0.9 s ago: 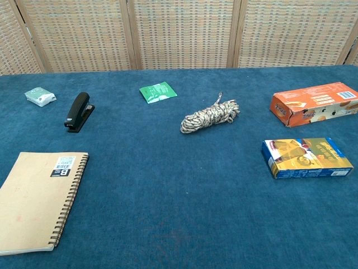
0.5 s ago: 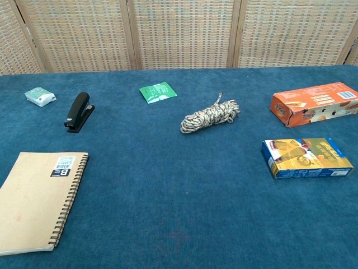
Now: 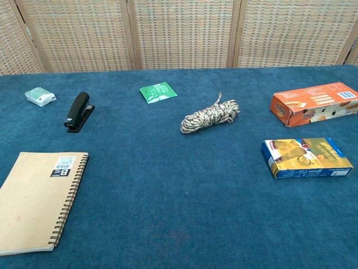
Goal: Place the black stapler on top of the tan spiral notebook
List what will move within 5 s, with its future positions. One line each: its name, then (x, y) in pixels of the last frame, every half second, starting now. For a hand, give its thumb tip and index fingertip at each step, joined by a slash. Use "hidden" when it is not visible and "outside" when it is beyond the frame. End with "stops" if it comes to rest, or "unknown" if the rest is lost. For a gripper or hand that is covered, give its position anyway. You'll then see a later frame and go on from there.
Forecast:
black stapler: (79, 113) (79, 113) (79, 113) (79, 113) (79, 113) (79, 113) (76, 113) (78, 108) (69, 122) (46, 154) (27, 177)
silver and black robot hand: outside outside outside (16, 106)/(51, 84) (45, 109)/(78, 92) (58, 116)/(89, 103) (62, 119)/(82, 113) (71, 114)/(85, 107) (60, 129)/(77, 123) (32, 157)/(54, 156) (13, 175)/(36, 175)

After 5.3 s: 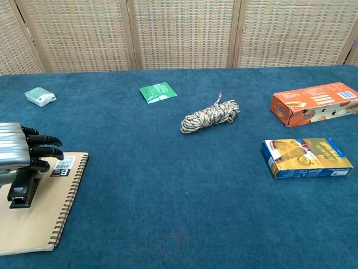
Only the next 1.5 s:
silver and black robot hand: (15, 177)/(37, 177) (10, 185)/(44, 176) (2, 159)/(44, 139) (0, 118)/(36, 90)

